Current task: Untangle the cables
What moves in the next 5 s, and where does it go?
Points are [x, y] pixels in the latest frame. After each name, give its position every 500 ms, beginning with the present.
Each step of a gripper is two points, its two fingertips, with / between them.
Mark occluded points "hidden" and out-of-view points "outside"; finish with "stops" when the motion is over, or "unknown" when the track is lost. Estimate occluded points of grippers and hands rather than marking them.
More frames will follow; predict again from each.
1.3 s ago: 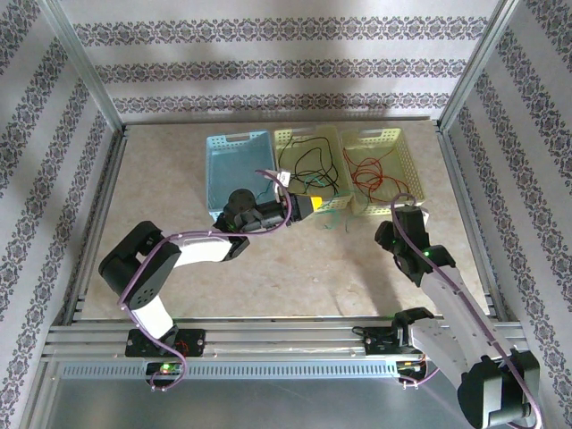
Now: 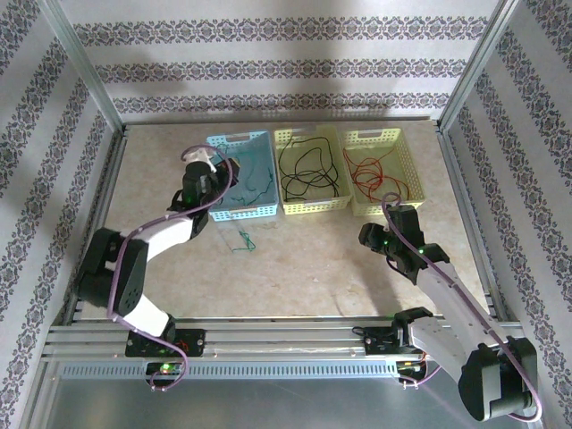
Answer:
short green cable: [245, 242] [245, 242] [245, 242] [245, 242] [245, 242] hidden [286, 224] [295, 222] [299, 221] [299, 219] [303, 216]
robot's left gripper: [233, 161]/[233, 161] [249, 173]/[252, 172] [234, 153]/[254, 144] [225, 208]/[247, 204] [240, 238]/[260, 241] [253, 237]/[253, 237] [291, 215]/[291, 215] [299, 219]/[299, 219] [299, 220]/[299, 220] [300, 219]/[300, 219] [292, 209]/[292, 209]
robot's right gripper: [364, 232]/[378, 237] [364, 230]/[378, 235] [361, 231]/[375, 235] [351, 232]/[364, 235] [347, 231]/[361, 234] [347, 230]/[361, 232] [312, 232]/[323, 230] [307, 218]/[313, 217] [309, 209]/[316, 208] [307, 213]/[311, 212] [324, 210]/[324, 210]

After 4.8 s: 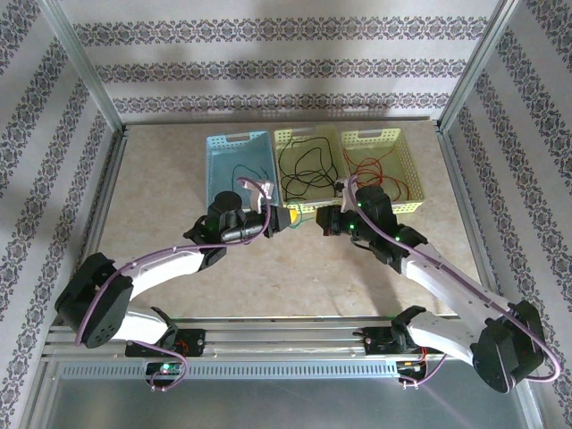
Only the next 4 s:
short green cable: [299, 216] [309, 216] [317, 224] [278, 187] [252, 184] [246, 191] stops
yellow plastic basket: [382, 171] [382, 171] [382, 171] [382, 171] [382, 171] [382, 171] [382, 164] [382, 158] [382, 157]
red cable: [373, 177] [373, 177] [373, 177] [373, 177] [373, 177] [373, 177] [373, 169] [373, 163] [373, 162]
robot's left gripper: [295, 213]/[295, 213] [305, 213]/[305, 213] [316, 225]/[316, 225] [297, 201]/[297, 201] [245, 169]/[256, 166] [221, 163]/[249, 161] [140, 220]/[175, 210] [153, 216]/[185, 212] [157, 199]/[189, 197]
robot's right gripper: [316, 212]/[316, 212] [335, 208]/[335, 208] [341, 204]/[341, 204] [347, 186]/[360, 189] [350, 200]/[363, 203] [357, 201]/[379, 206] [378, 203]/[411, 209] [384, 190]/[415, 195] [375, 190]/[407, 193]

